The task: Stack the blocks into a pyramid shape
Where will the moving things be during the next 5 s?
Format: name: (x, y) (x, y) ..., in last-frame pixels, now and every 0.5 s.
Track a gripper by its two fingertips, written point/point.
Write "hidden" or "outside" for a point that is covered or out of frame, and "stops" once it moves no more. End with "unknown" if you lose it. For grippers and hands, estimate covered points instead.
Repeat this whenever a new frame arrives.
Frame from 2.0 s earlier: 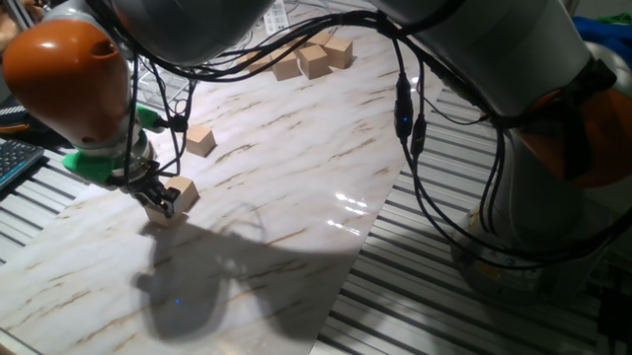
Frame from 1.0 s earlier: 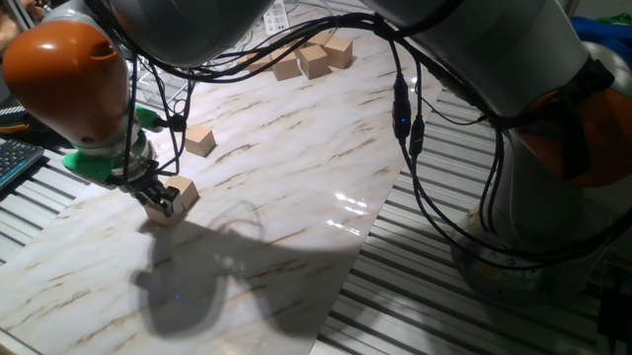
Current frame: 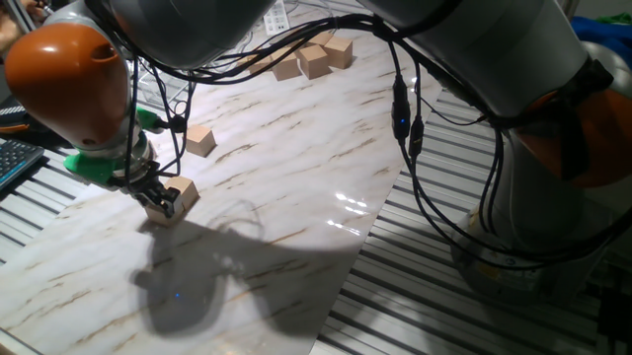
gripper: (147, 201)/(167, 210) (147, 202)/(168, 210) (148, 202)/(168, 211) (148, 202)/(168, 211) (148, 203)/(168, 211) (148, 203)/(169, 211) (145, 201)/(170, 212) (143, 198)/(172, 210) (139, 192)/(170, 203) (145, 195)/(165, 200) (152, 202)/(156, 203)

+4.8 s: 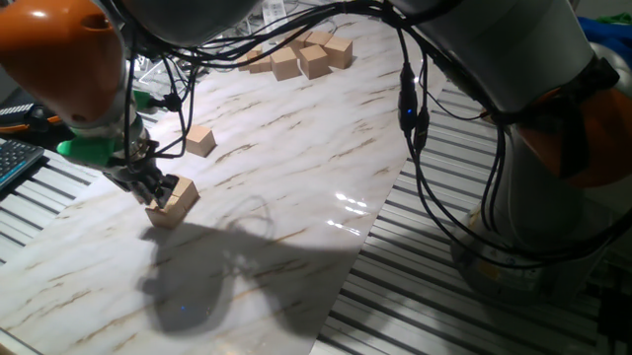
gripper: (148, 197)/(162, 201) (152, 209)/(152, 209) (150, 216)/(150, 216) (150, 215)/(150, 215) (150, 213)/(150, 213) (150, 212)/(150, 212) (150, 213)/(150, 213) (150, 213)/(150, 213) (148, 211)/(148, 211) (148, 191)/(148, 191) (147, 189)/(147, 189)

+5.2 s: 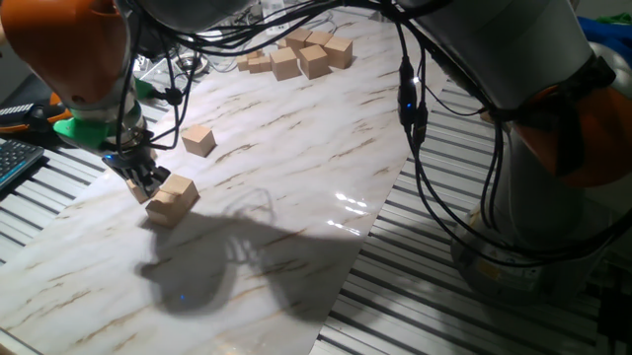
gripper: (147, 189)/(147, 189) (147, 188)/(147, 188) (147, 188)/(147, 188) (137, 184)/(137, 184) (133, 182)/(133, 182) (133, 174)/(136, 175) (132, 166)/(148, 175) (126, 157)/(152, 177) (127, 159)/(151, 177) (126, 157)/(146, 175) (126, 159)/(145, 178)

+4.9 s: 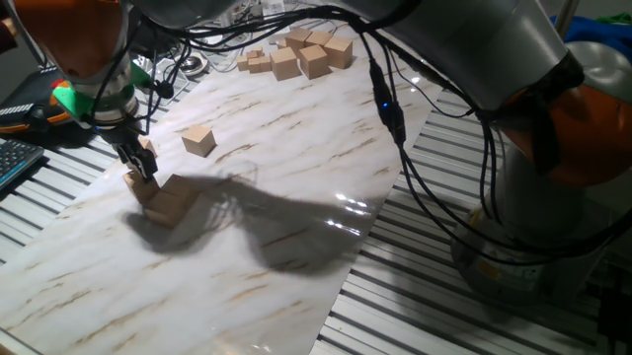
wooden cube block: (141, 185) (141, 185) (141, 185) (141, 185) (142, 186) (141, 182) (139, 171) (141, 165) (146, 161) (154, 157) (173, 153)
gripper: (126, 159)/(146, 177) (127, 161)/(146, 179) (127, 163)/(146, 181) (128, 167)/(145, 186) (130, 172)/(142, 185) (130, 169)/(143, 181) (125, 158)/(141, 169) (126, 154)/(145, 163) (127, 151)/(149, 158) (140, 147)/(161, 153) (161, 143)/(181, 150)

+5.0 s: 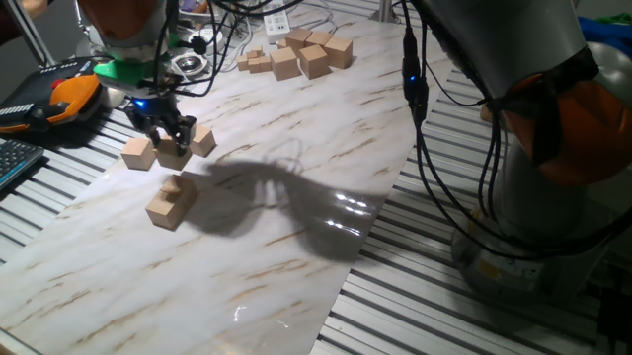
wooden cube block: (173, 153) (178, 157) (183, 161) (188, 166) (190, 172) (191, 176) stops
gripper: (161, 143)/(181, 150) (167, 145)/(186, 151) (170, 153)/(189, 159) (174, 157)/(193, 163) (176, 160)/(195, 167) (177, 164)/(196, 171) stops

